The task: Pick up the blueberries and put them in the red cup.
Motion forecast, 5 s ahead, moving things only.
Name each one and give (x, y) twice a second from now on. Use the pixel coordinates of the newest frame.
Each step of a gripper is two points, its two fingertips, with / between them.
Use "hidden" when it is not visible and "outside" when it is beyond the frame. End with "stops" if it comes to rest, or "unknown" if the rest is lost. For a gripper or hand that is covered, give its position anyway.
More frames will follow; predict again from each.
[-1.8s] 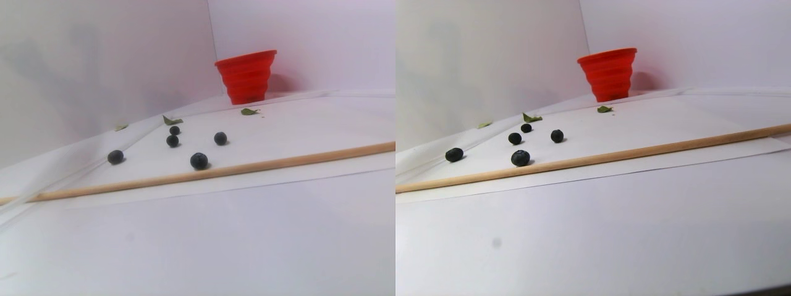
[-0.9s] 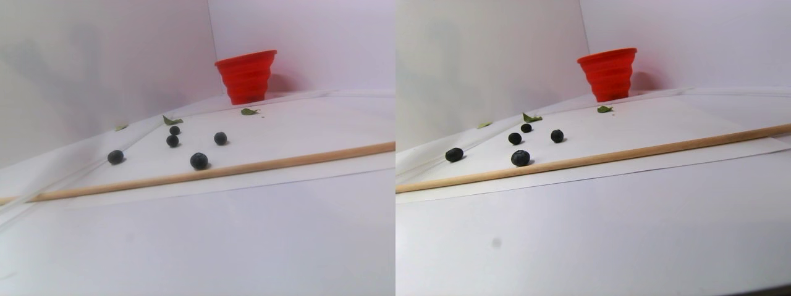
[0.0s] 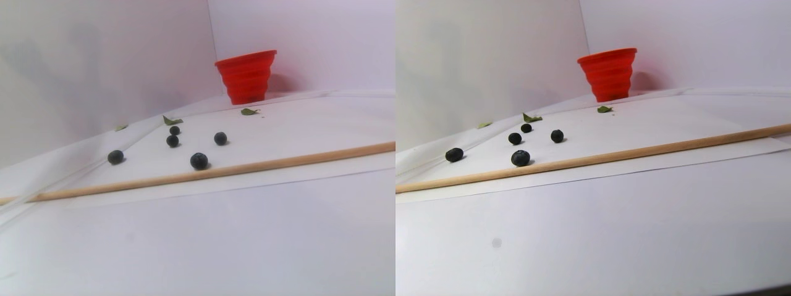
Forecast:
black gripper with pink fingertips: outside outside outside outside outside outside (184, 33)/(226, 30) (186, 53)/(225, 49) (194, 78)/(231, 74) (199, 98)/(233, 95) (201, 113)/(233, 108)

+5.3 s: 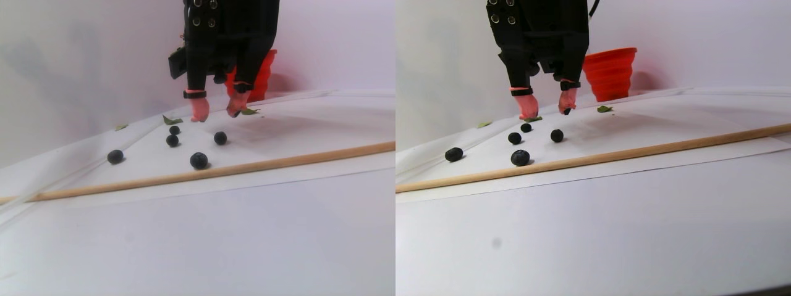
blueberry: (221, 138) (221, 138) (221, 138) (221, 138) (221, 138) (221, 138) (223, 136) (227, 122) (231, 103) (236, 83) (238, 61)
black gripper with pink fingertips: (201, 121)/(232, 115) (204, 134)/(233, 129) (205, 138)/(233, 133) (207, 140)/(232, 135) (209, 143)/(231, 137) (211, 146)/(230, 139) (214, 143)/(231, 136) (218, 127)/(237, 121) (223, 108)/(241, 102) (227, 88)/(245, 81) (229, 65)/(247, 59)

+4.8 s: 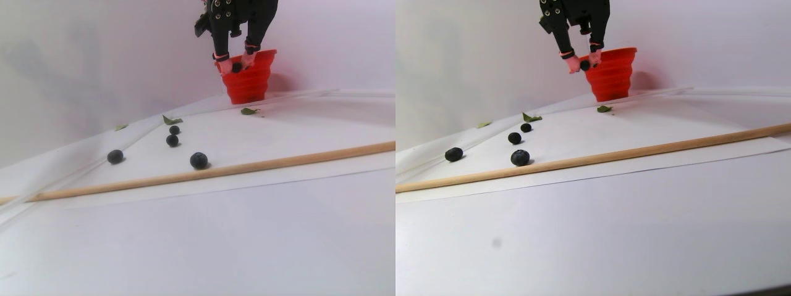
blueberry: (237, 68) (240, 47) (244, 37) hidden hidden hidden hidden hidden hidden hidden hidden
black gripper with pink fingertips: (227, 72)/(246, 65) (231, 51)/(249, 45) (236, 42)/(253, 36) (239, 46)/(257, 40) (239, 52)/(257, 46) (225, 47)/(243, 41) (201, 53)/(222, 48) (183, 65)/(204, 61) (169, 73)/(191, 69) (161, 80)/(184, 76) (157, 91)/(180, 86)

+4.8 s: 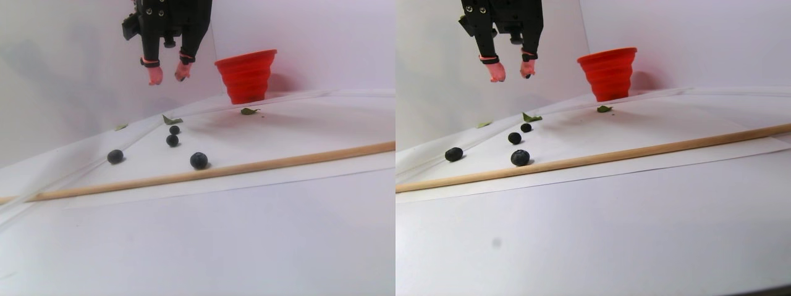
blueberry: (174, 129) (174, 129) (174, 129) (174, 129) (174, 129) (174, 129) (174, 129) (175, 129) (177, 129) (177, 125) (185, 109)
black gripper with pink fingertips: (157, 84)/(180, 79) (157, 99)/(180, 94) (157, 115)/(179, 109) (159, 121)/(181, 115) (162, 127)/(183, 122) (164, 133)/(184, 126) (165, 136)/(184, 128) (166, 135)/(184, 128) (168, 134)/(184, 128) (169, 131)/(184, 123) (177, 115)/(193, 107)

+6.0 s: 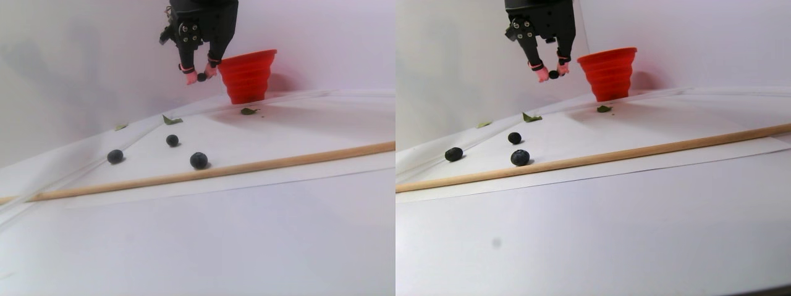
blueberry: (201, 76) (208, 68) (215, 51) (227, 42) hidden hidden hidden hidden hidden hidden hidden
black gripper with pink fingertips: (193, 83)/(210, 75) (199, 73)/(216, 67) (206, 57)/(224, 49) (220, 47)/(236, 39) (223, 49)/(241, 42) (227, 52)/(246, 44) (224, 48)/(243, 41) (209, 48)/(228, 42) (192, 55)/(213, 49) (177, 59)/(200, 55) (164, 65)/(189, 61)

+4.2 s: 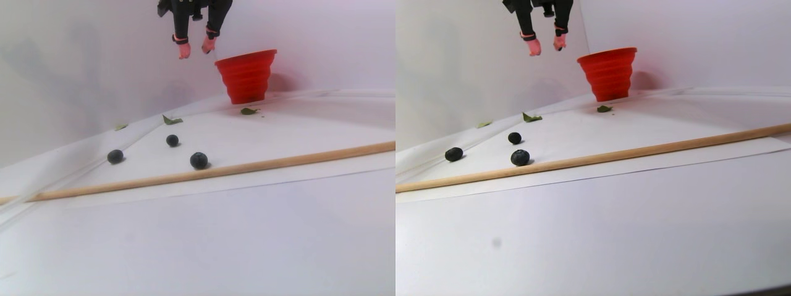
black gripper with pink fingertips: (185, 57)/(206, 52) (172, 61)/(196, 57) (159, 70)/(185, 65) (149, 82)/(177, 77) (146, 91)/(174, 84) (147, 102)/(174, 95) (150, 118)/(177, 111) (155, 130)/(181, 122) (158, 136)/(183, 126) (160, 143)/(183, 132) (161, 149)/(183, 137)

